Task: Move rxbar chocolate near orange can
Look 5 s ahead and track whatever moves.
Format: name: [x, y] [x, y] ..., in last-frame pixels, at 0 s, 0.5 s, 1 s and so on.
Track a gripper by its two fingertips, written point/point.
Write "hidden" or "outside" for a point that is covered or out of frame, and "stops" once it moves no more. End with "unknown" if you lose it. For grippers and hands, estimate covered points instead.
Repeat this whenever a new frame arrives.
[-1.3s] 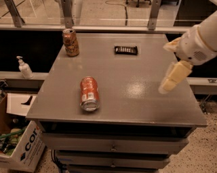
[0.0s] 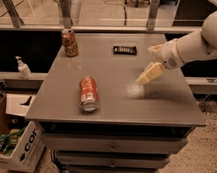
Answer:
robot gripper: [138, 82]/[149, 49] [131, 74]/[145, 45] [124, 65]/[141, 41] [120, 62]/[138, 40] [117, 59]/[135, 42] [119, 55]/[131, 45] [126, 48]/[128, 45] [126, 43]/[128, 41] [123, 42]/[125, 40] [124, 44]/[126, 42] [122, 49]/[131, 41]

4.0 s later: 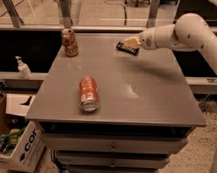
robot gripper: [123, 42]/[125, 40] [124, 44]/[126, 42] [122, 49]/[131, 41] [122, 54]/[138, 37] [122, 57]/[140, 39] [123, 58]/[138, 42] [123, 58]/[136, 45] [124, 57]/[133, 47] [125, 56]/[130, 50] [126, 54]/[129, 51] [129, 47]/[131, 45]

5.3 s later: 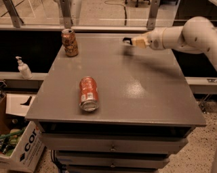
black rxbar chocolate bar: [128, 41] [128, 16] [122, 7] [107, 16] [96, 29] [90, 40] [88, 46] [86, 50] [84, 52] [82, 54] [80, 54]
robot gripper: [132, 42]/[133, 40] [132, 18]/[133, 15] [126, 8]/[128, 5] [112, 16]/[114, 13] [101, 28]/[102, 25] [93, 38]/[95, 35] [90, 45]/[92, 42] [89, 49]/[90, 46] [86, 51]/[88, 48] [84, 53]/[85, 50] [82, 53]/[83, 51]

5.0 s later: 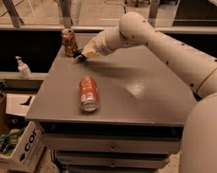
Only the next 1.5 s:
robot gripper: [82, 53]/[83, 51] [80, 61]/[84, 42] [85, 67]/[94, 32] [100, 66]/[111, 33]

